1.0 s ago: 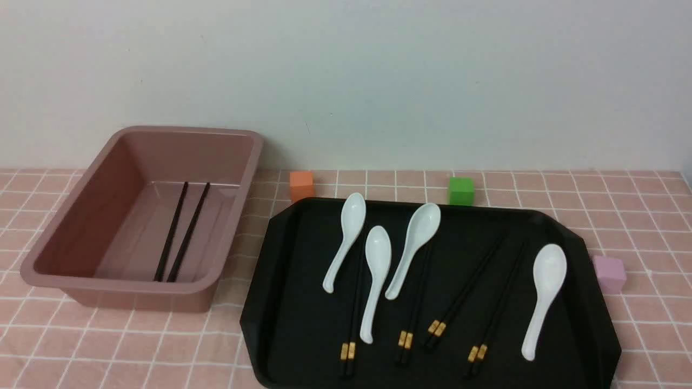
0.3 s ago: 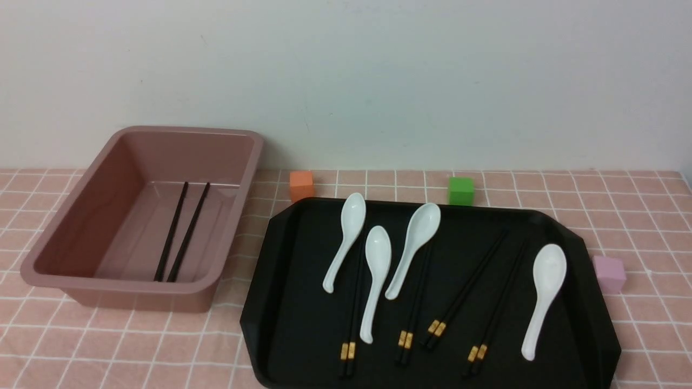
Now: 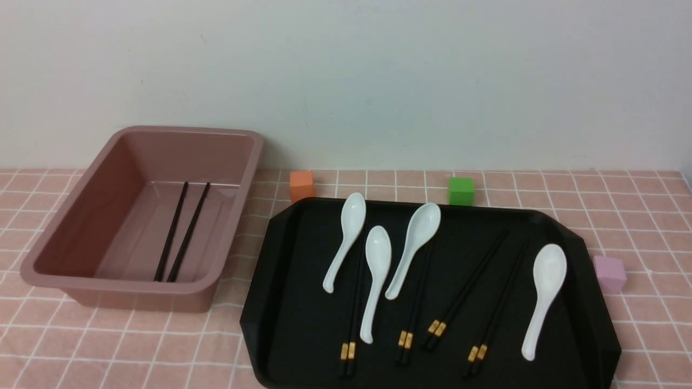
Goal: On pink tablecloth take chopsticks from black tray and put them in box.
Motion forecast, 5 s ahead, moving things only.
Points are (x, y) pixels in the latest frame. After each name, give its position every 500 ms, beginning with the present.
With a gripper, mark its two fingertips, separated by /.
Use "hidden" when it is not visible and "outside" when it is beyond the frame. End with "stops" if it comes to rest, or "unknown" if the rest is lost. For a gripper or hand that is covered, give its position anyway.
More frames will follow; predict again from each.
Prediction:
black chopstick pair with gold bands: (354, 309) (354, 309) (354, 309) (354, 309) (354, 309) (354, 309) (351, 306) (338, 273) (282, 183) (128, 176) (138, 195)
white ceramic spoon: (374, 280) (374, 280) (374, 280) (374, 280) (374, 280) (374, 280) (379, 281) (400, 283) stops
robot's left gripper: outside (20, 375)/(22, 371) (142, 328)/(142, 328) (340, 367)/(340, 367) (348, 340)/(383, 352) (335, 347)/(368, 359) (344, 351)/(358, 356) (335, 331)/(346, 335) (220, 247)/(235, 249) (109, 243)/(123, 242) (117, 244)/(132, 244)

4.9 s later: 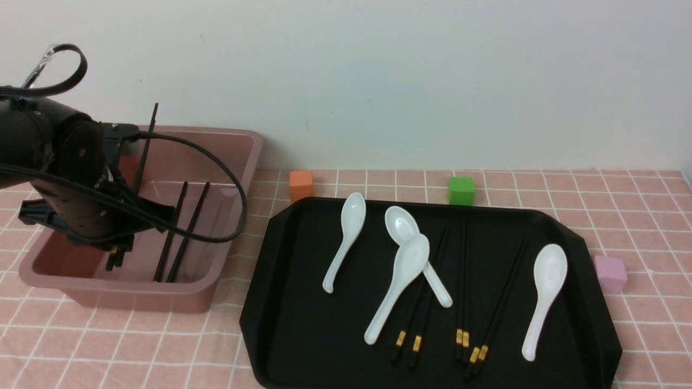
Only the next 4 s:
black chopstick pair with gold bands: (134, 187) (152, 226) (152, 233) stops
robot's left gripper: (120, 246)/(133, 246) (109, 240)/(136, 240) (21, 133)/(21, 133) outside outside outside outside stops

